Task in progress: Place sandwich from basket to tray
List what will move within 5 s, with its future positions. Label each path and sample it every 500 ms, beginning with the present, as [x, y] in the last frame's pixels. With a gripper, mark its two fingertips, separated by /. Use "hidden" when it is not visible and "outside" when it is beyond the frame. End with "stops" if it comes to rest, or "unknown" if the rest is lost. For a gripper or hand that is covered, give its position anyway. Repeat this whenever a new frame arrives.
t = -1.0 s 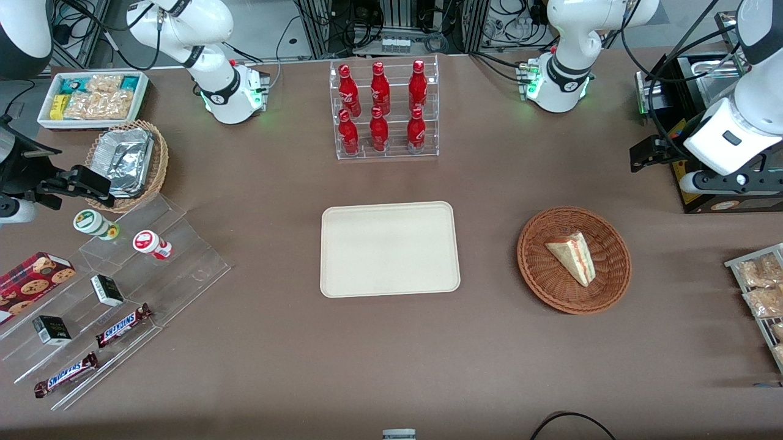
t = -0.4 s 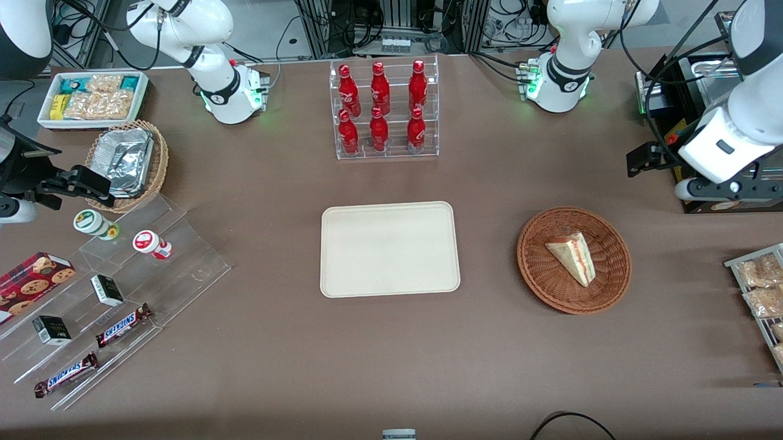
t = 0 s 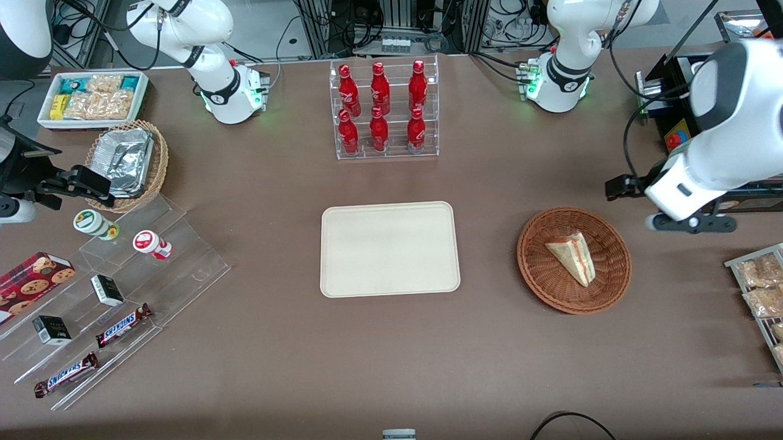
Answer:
triangular sandwich: [573, 258] [573, 258] [573, 258] [573, 258] [573, 258] [573, 258] [567, 256] [551, 250] [535, 243] [472, 248] [418, 248]
gripper: [610, 197]/[655, 198] [584, 217]/[623, 219] [576, 229]/[613, 229] [571, 242]/[603, 229] [565, 248]/[592, 230] [559, 254]/[586, 236] [561, 253]/[578, 242] [571, 243]/[578, 238] [538, 231]/[545, 229] [469, 230]/[476, 229] [414, 231]/[420, 230]

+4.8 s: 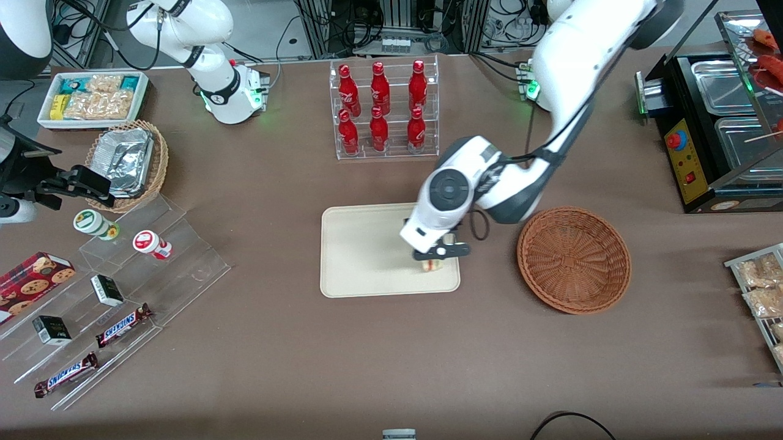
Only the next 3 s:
triangular sandwich: [428, 248] [401, 248] stops
gripper: [428, 230]/[435, 229] [396, 233]/[402, 232] [392, 236]/[398, 235] [391, 237]/[401, 236] [376, 240]/[407, 234] [381, 232]/[417, 226] [448, 239]/[488, 233]

